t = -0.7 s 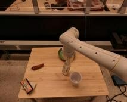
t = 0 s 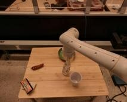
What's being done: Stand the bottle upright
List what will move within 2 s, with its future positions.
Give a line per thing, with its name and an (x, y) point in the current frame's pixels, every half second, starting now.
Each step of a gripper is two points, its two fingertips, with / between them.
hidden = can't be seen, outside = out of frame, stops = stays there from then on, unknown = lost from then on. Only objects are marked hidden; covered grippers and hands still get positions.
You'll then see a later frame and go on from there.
robot's right gripper: (69, 62)/(65, 58) (71, 64)/(62, 56) (71, 64)/(61, 56) (69, 63)/(61, 54) (70, 63)/(61, 53)

